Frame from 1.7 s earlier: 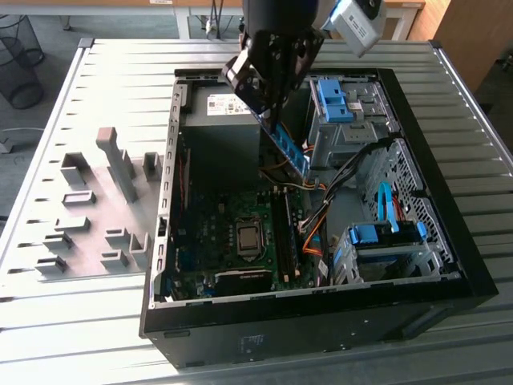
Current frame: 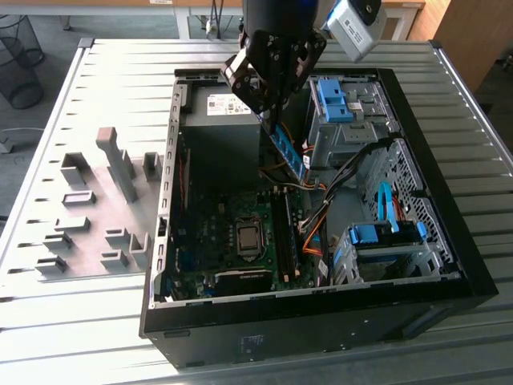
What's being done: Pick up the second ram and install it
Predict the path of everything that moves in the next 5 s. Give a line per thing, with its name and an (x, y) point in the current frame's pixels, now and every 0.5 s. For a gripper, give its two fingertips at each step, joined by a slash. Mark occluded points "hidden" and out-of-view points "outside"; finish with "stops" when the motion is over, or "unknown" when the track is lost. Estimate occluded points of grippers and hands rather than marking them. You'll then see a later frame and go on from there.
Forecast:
blue RAM stick: (281, 145) (280, 147) (279, 149) (278, 152) (278, 154) (277, 155) (277, 157) (277, 159) stops
black robot gripper: (270, 133)/(275, 130) (270, 134)/(275, 132) (269, 136)/(274, 134) (269, 137)/(274, 136) (269, 138)/(274, 137) (269, 139)/(274, 138) (270, 141)/(275, 139) (271, 143)/(276, 142) stops

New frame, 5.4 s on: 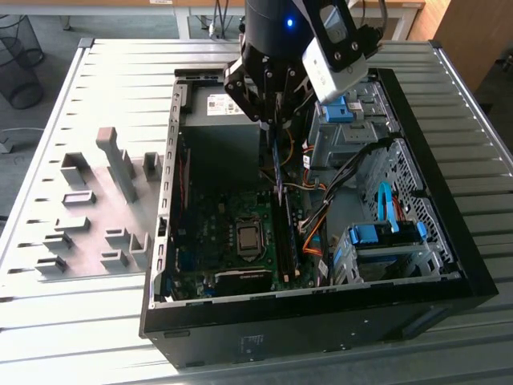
blue RAM stick: (276, 164) (276, 166) (276, 167) (276, 168) (276, 170) (277, 172) (279, 175) stops
black robot gripper: (270, 148)/(276, 147) (270, 149)/(276, 148) (270, 150)/(276, 149) (270, 151)/(276, 150) (270, 153)/(276, 152) (272, 156)/(277, 155) (273, 159)/(279, 158) stops

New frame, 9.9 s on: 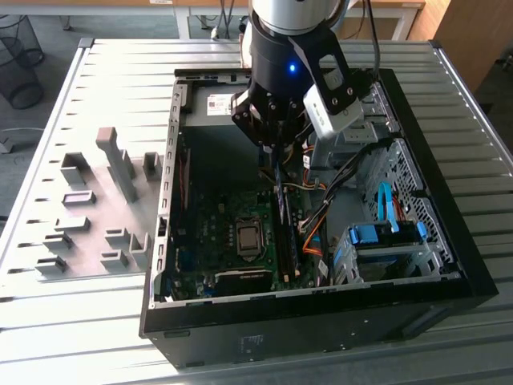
blue RAM stick: (278, 184) (279, 187) (279, 188) (279, 188) (279, 190) (279, 193) (280, 196) (280, 197) stops
black robot gripper: (273, 168)/(279, 168) (273, 171)/(279, 170) (273, 172)/(279, 172) (273, 172)/(279, 172) (273, 175)/(279, 174) (273, 178)/(279, 177) (274, 181)/(280, 180) (274, 182)/(280, 181) (274, 182)/(280, 181) (275, 183)/(281, 182) (277, 186)/(283, 185)

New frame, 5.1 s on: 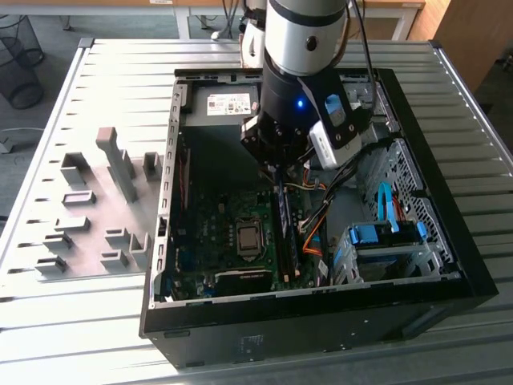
blue RAM stick: (282, 201) (284, 205) (284, 209) (284, 213) (283, 216) (283, 217) (283, 217) (283, 217) (283, 219) (283, 222) (283, 225)
black robot gripper: (277, 186)/(283, 185) (279, 190)/(285, 189) (279, 195)/(285, 194) (279, 200)/(285, 199) (278, 202)/(284, 202) (278, 203)/(284, 203) (278, 204)/(284, 203) (278, 204)/(284, 203) (278, 206)/(284, 205) (279, 209)/(284, 208) (279, 212)/(284, 211)

